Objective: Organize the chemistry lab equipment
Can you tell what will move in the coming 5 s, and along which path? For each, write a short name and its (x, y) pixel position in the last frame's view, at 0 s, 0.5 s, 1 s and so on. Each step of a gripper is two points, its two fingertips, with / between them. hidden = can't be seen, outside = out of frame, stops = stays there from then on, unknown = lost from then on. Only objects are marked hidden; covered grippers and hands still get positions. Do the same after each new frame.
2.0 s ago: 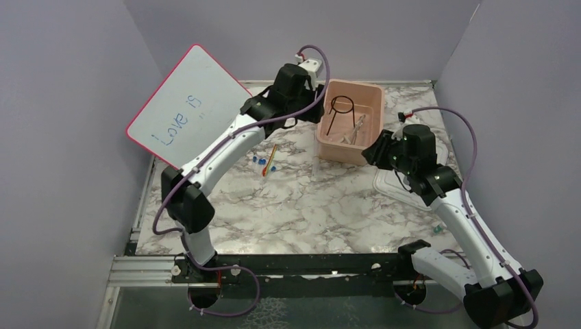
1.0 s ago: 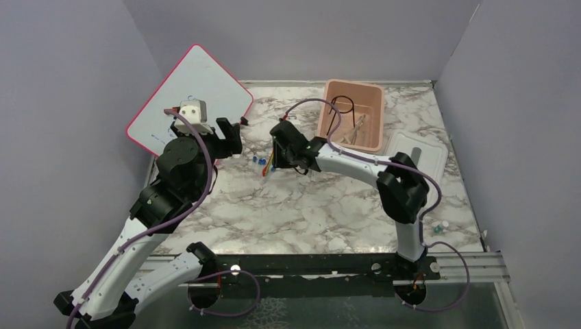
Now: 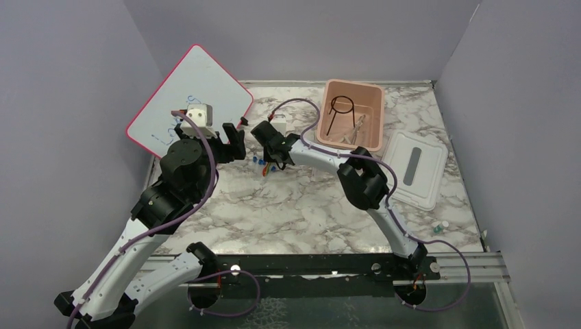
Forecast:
multicoloured plastic spatula: (269, 161) (280, 149) (284, 147) (285, 147) (285, 147) (285, 147) (286, 142) (299, 106) hidden hidden (364, 133)
blue-capped test tube: (268, 176) (276, 179) (286, 188) (293, 193) stops
robot's left gripper: (213, 130)/(242, 130) (218, 132)/(247, 133) (230, 141)/(257, 143) (240, 153)/(265, 154) (243, 163)/(268, 163) (244, 163)/(268, 163) (243, 162)/(268, 162) (243, 161)/(268, 162) (250, 163)/(274, 164) stops
robot's right gripper: (270, 156)/(273, 156) (281, 144)/(281, 144) (285, 127)/(285, 127) (283, 128)/(292, 127) (283, 152)/(293, 150) (286, 155)/(290, 153) (290, 154)/(290, 154) (314, 118)/(314, 118) (358, 134)/(358, 134) (356, 129)/(362, 132) (337, 124)/(346, 126)

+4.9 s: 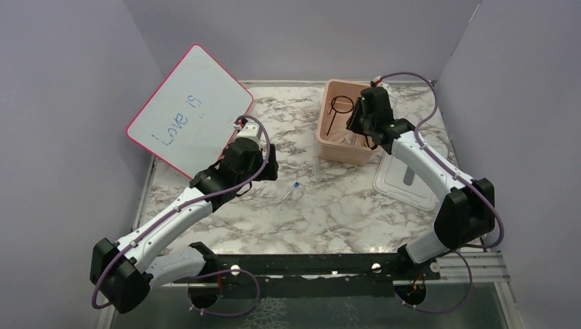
clear graduated cylinder: (316, 162) (316, 162) (316, 162) (316, 162) (318, 154) (324, 129) (363, 112) (362, 126) stops
robot's left gripper: (254, 164)/(277, 165) (252, 162)/(276, 163) (252, 161)/(276, 162) (252, 161)/(276, 162) (251, 161)/(275, 162) (251, 161)/(275, 161) (251, 160)/(274, 161) (251, 161)/(275, 161) (250, 161)/(274, 161) (242, 158)/(266, 157) (227, 155)/(252, 151)
robot's right gripper: (348, 122)/(355, 124) (312, 154)/(324, 154) (309, 169)/(325, 170) (311, 170)/(316, 170) (306, 170)/(308, 170) (311, 146)/(312, 146) (360, 126)/(362, 127) (354, 131)/(356, 132) (349, 126)/(360, 129) (299, 123)/(310, 122) (284, 132)/(294, 130)

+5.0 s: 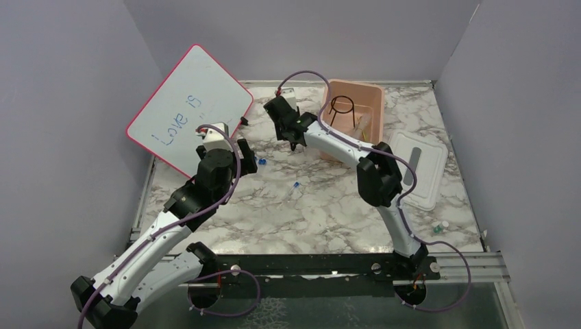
metal tweezers: (303, 143) (303, 143) (303, 142) (303, 139) (304, 133) (304, 127) (344, 123) (349, 134) stops
robot's left gripper: (227, 155)/(252, 151) (228, 156)/(253, 153) (228, 156)/(254, 153) (228, 156)/(254, 153) (228, 156)/(254, 153) (228, 157)/(254, 153) (229, 157)/(254, 153) (230, 157)/(255, 154) (231, 157)/(257, 155) (241, 161)/(265, 160) (273, 184)/(287, 186)
robot's right gripper: (285, 132)/(295, 130) (296, 134)/(306, 132) (294, 140)/(304, 137) (296, 138)/(305, 137) (296, 140)/(296, 140) (294, 123)/(294, 123) (349, 103)/(349, 103) (353, 129)/(353, 129) (352, 134)/(359, 136) (333, 119)/(345, 119) (319, 162)/(328, 163)

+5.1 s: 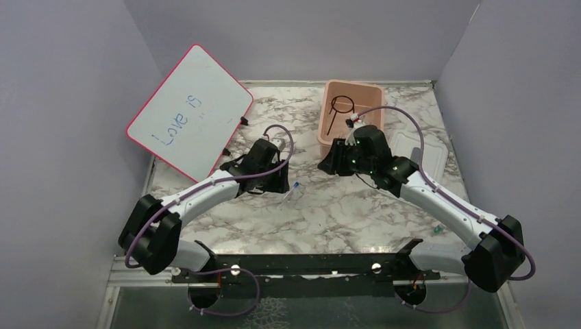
robot's left gripper: (276, 186)/(289, 188) (284, 194)/(293, 196) (286, 196)/(287, 196) (285, 179)/(286, 179) (288, 171)/(289, 171) (287, 172)/(288, 172) (251, 142)/(272, 147) (195, 115)/(222, 108) (196, 130)/(222, 122) stops
robot's right gripper: (319, 166)/(328, 166) (321, 178)/(329, 179) (320, 182)/(327, 182) (308, 175)/(315, 176) (290, 153)/(298, 155) (290, 156)/(291, 156) (281, 145)/(283, 145) (243, 172)/(245, 170) (227, 179)/(229, 177) (226, 184)/(228, 182) (224, 184)/(226, 182)

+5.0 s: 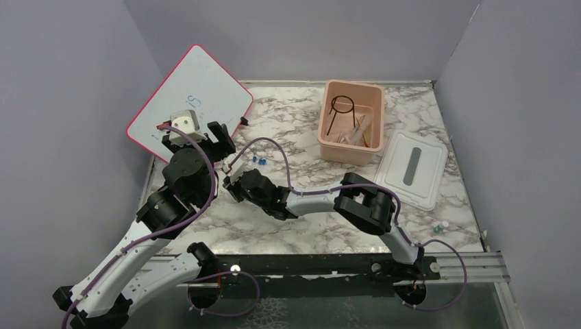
robot's left gripper: (197, 132)/(224, 125) (197, 132)/(224, 125) (197, 132)/(224, 125) (198, 132)/(226, 125) (205, 133)/(233, 127) (234, 152)/(256, 152) (227, 169)/(243, 168) (226, 175)/(231, 175) (223, 181)/(228, 180) (216, 156)/(230, 154) (215, 151)/(231, 147)
robot's right gripper: (224, 184)/(226, 182) (221, 185)/(223, 183) (221, 185)/(223, 183) (223, 195)/(233, 185) (243, 178)/(253, 174) (265, 175)/(274, 175) (273, 185)/(280, 185) (274, 188)/(281, 188) (274, 190)/(280, 189) (262, 178)/(271, 177) (258, 169)/(267, 168)

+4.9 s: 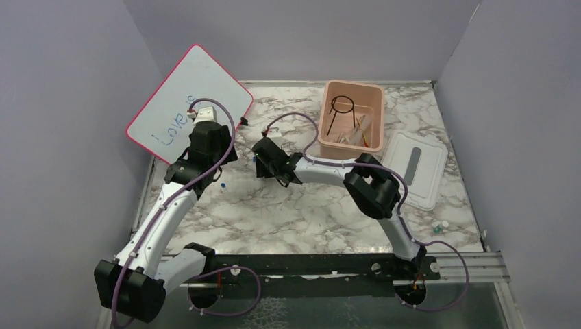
blue-capped test tube: hidden hidden (262, 165) (272, 142) (271, 139) (271, 140) (273, 135) (272, 133) (271, 134) (268, 138) (267, 138)
robot's left gripper: (214, 151)/(231, 147) (215, 151)/(232, 147) (217, 151)/(236, 147) (243, 150)/(260, 150) (269, 143)/(277, 146) (269, 144)/(277, 147) (269, 147)/(277, 150) (273, 144)/(278, 147) (275, 145)/(275, 145) (268, 145)/(269, 146) (267, 147)/(268, 148)
robot's right gripper: (258, 170)/(269, 168) (260, 168)/(266, 167) (266, 166)/(268, 166) (274, 137)/(276, 137) (267, 136)/(269, 136) (269, 136)/(271, 136) (273, 129)/(275, 128) (269, 130)/(271, 130) (266, 133)/(272, 132) (262, 125)/(272, 123) (264, 131)/(267, 130)

